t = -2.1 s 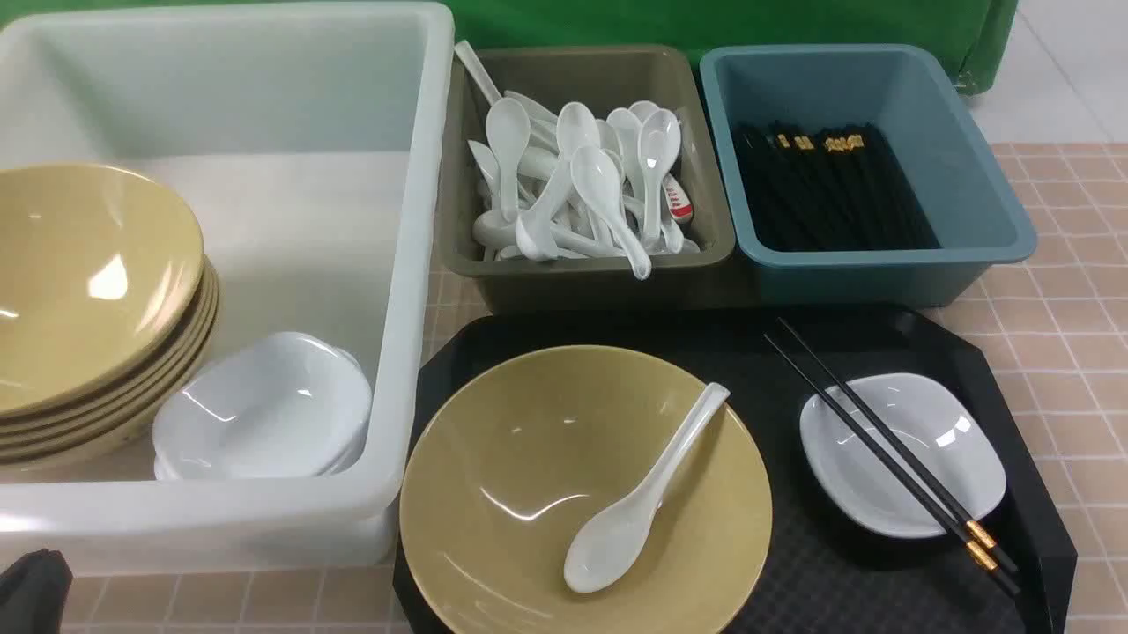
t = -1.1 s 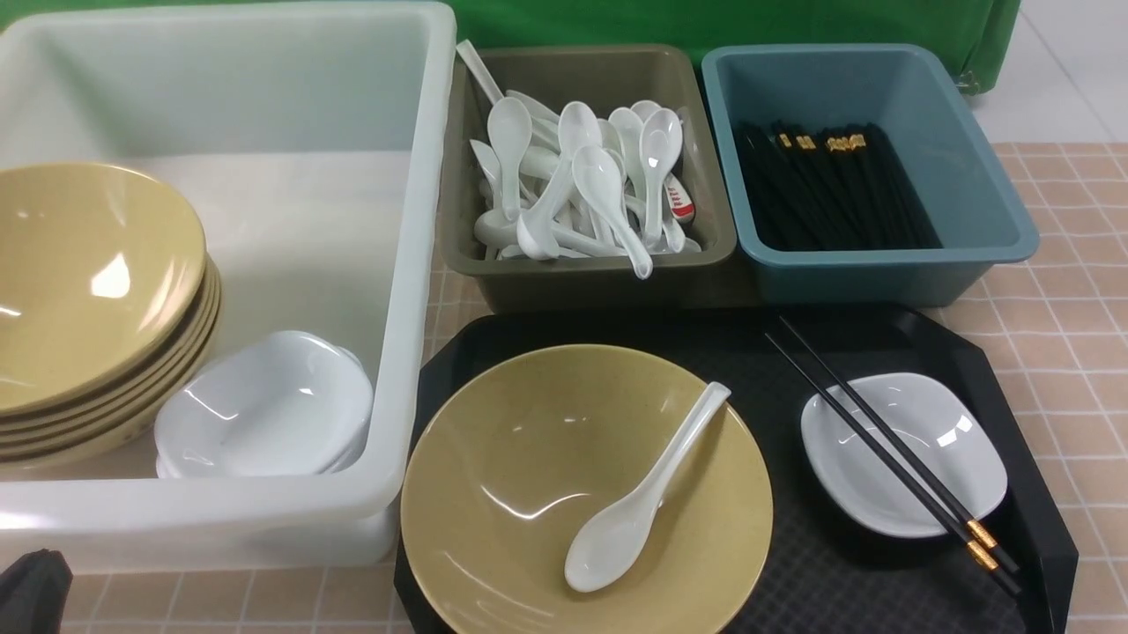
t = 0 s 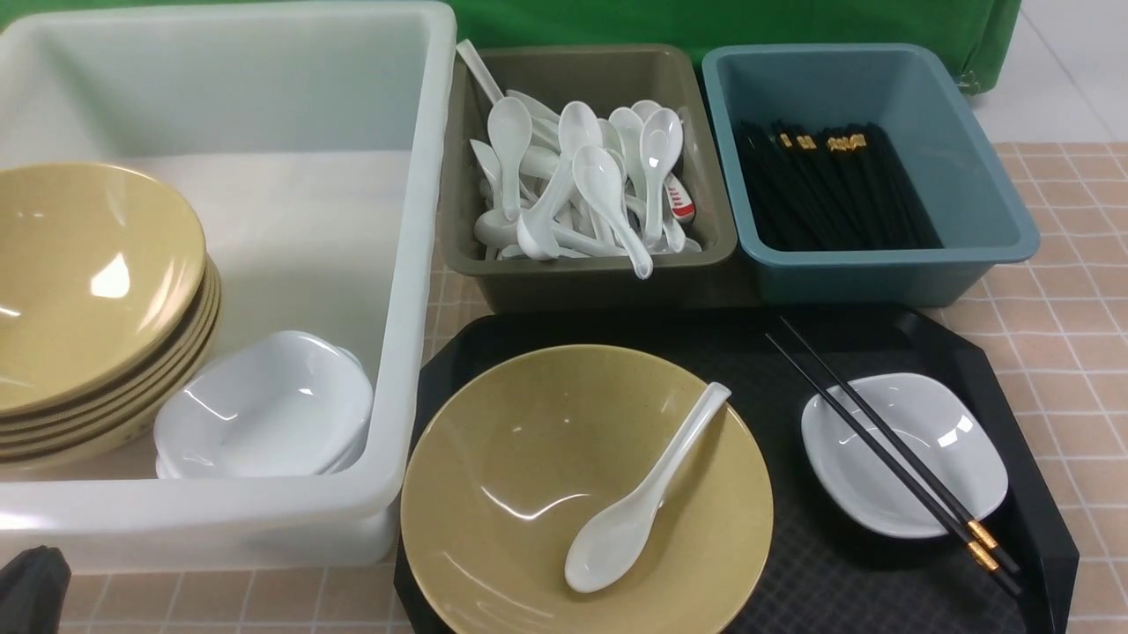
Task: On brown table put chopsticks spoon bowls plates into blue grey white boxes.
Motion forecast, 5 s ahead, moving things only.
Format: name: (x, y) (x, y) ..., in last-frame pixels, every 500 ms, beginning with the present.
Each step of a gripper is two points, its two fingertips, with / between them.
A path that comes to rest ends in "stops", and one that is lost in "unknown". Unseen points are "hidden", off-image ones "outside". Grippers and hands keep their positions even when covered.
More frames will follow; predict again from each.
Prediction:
black chopstick with gold band: (892, 463) (892, 463) (892, 463) (892, 463) (892, 463) (892, 463) (909, 463) (903, 263) (879, 147) (857, 175) (844, 192)
black chopstick with gold band: (899, 446) (899, 446) (899, 446) (899, 446) (899, 446) (899, 446) (914, 452) (908, 254) (884, 139) (862, 171) (849, 190)
robot's left gripper: (49, 563)/(49, 563) (64, 520)/(64, 520) (47, 488)/(47, 487) (92, 368)/(93, 368) (281, 342)/(281, 342) (487, 436)/(487, 436) (493, 419)/(493, 419) (547, 300)/(547, 300) (624, 46)/(625, 46) (503, 145)/(503, 145) (266, 418)/(266, 418)
robot's right gripper: outside outside outside outside (985, 402)/(992, 395) (871, 470)/(930, 417) (888, 465)/(902, 453) (884, 289)/(902, 277) (854, 69)/(874, 66) (846, 126)/(901, 104) (724, 297)/(750, 231)

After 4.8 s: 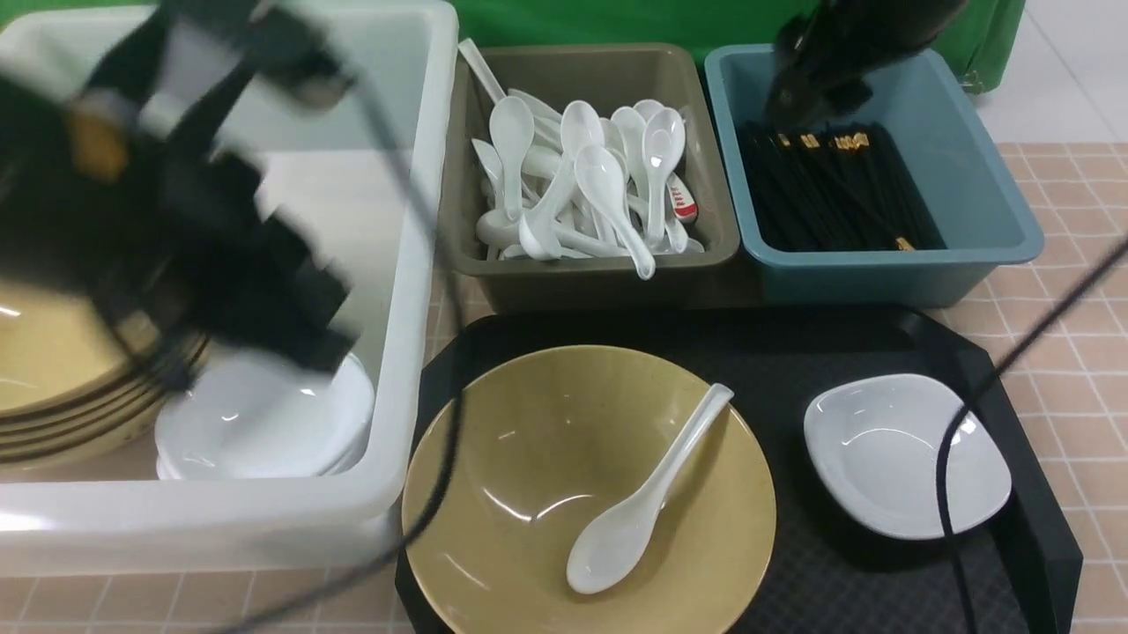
white soup spoon: (641, 495) (641, 495) (641, 495) (636, 252) (635, 73) (652, 150) (654, 166) (654, 166) (654, 166) hidden hidden
large tan bowl: (587, 500) (587, 500) (587, 500) (587, 500) (587, 500) (587, 500) (587, 500) (609, 507) (598, 428) (408, 329) (121, 254)
robot's left gripper: (334, 287)/(334, 287) (255, 482)/(255, 482) (265, 499)/(265, 499) (279, 410)/(280, 411) (371, 124)/(371, 124) (452, 188)/(454, 190) (533, 303)/(581, 344) (542, 366)/(585, 405) (554, 372)/(554, 373) (14, 196)/(15, 195) outside
robot's right gripper: (777, 125)/(828, 81) (722, 497)/(689, 423) (688, 501)/(649, 454) (656, 403)/(644, 381) (641, 81)/(657, 65) (632, 118)/(694, 87) (798, 156)/(850, 109) (812, 146)/(852, 108) (748, 125)/(751, 119) (677, 139)/(680, 132) (595, 213)/(597, 206)

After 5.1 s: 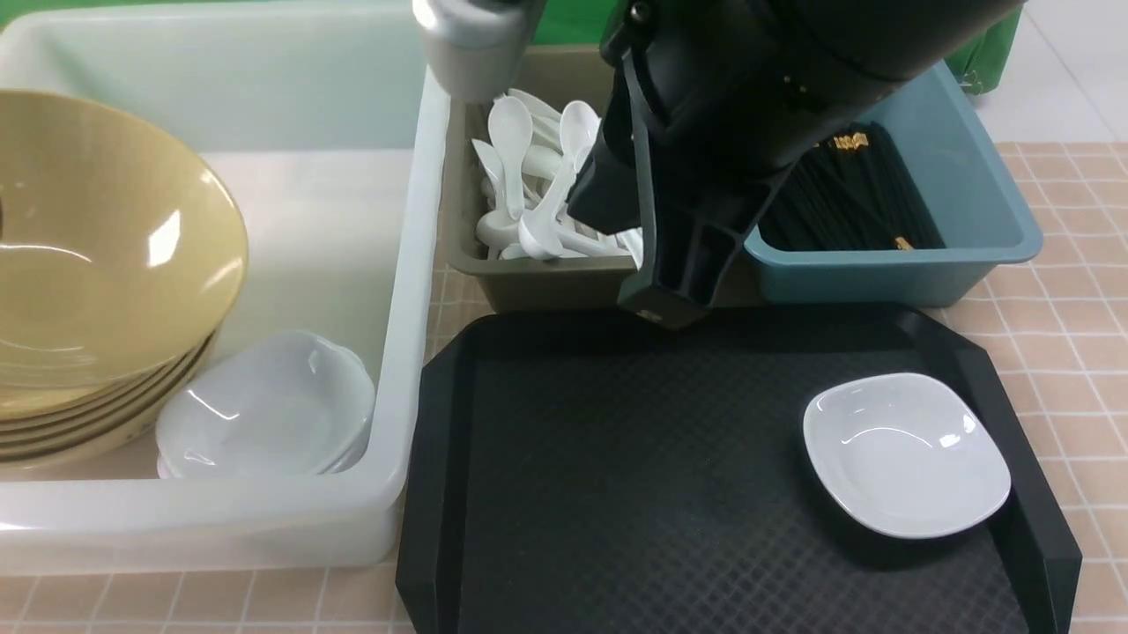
large tan bowl: (64, 240) (41, 259) (28, 271) stops
small white dish: (904, 454) (904, 454) (904, 454) (904, 454) (908, 459) (780, 422) (445, 316) (250, 331) (264, 375) (263, 400) (263, 400)
robot's left gripper: outside outside (139, 168)/(244, 173) (697, 348)/(774, 385) (803, 413)/(872, 447) (813, 362)/(814, 362) (405, 137)/(406, 138) (167, 291)/(168, 291) (183, 333)/(196, 335) (112, 271)/(205, 289) (14, 359)/(17, 360)
robot's right gripper: (595, 214)/(598, 207) (597, 216)/(599, 208) (723, 239)/(727, 233) outside outside outside (921, 382)/(925, 376) (657, 421)/(660, 413) (662, 404)/(665, 395) (670, 397)/(673, 388) (802, 365)/(806, 355)

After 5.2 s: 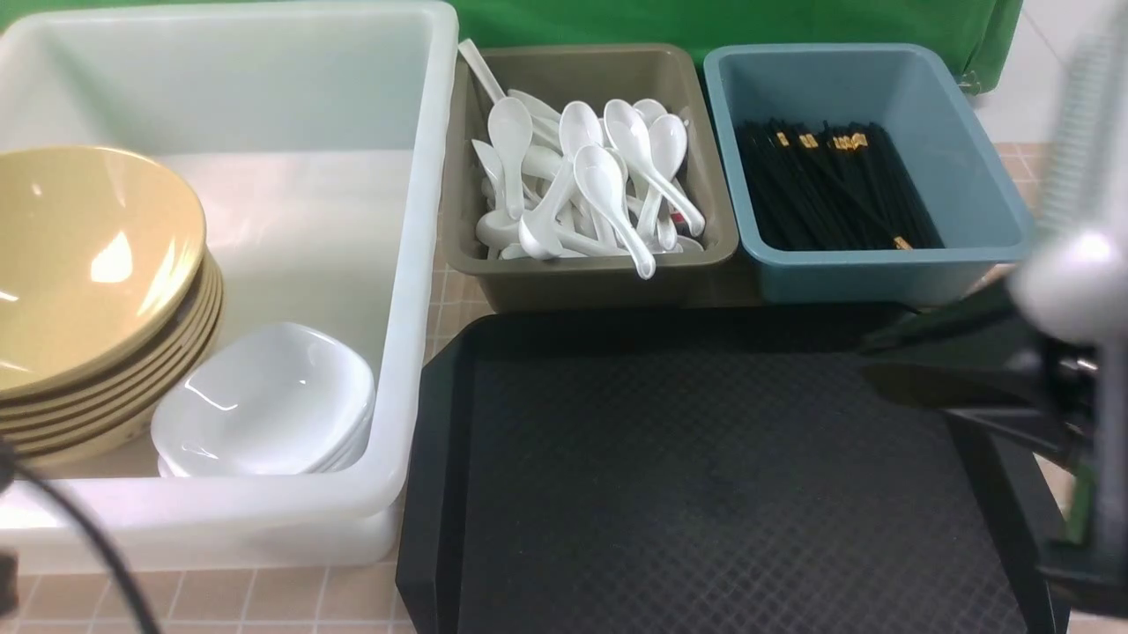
robot's left gripper: outside outside outside outside outside outside outside outside (54, 563)/(54, 562) stops
robot's right gripper: (871, 374)/(875, 363) (1036, 356)/(1042, 345) (1030, 380)/(1036, 369) outside outside outside stops

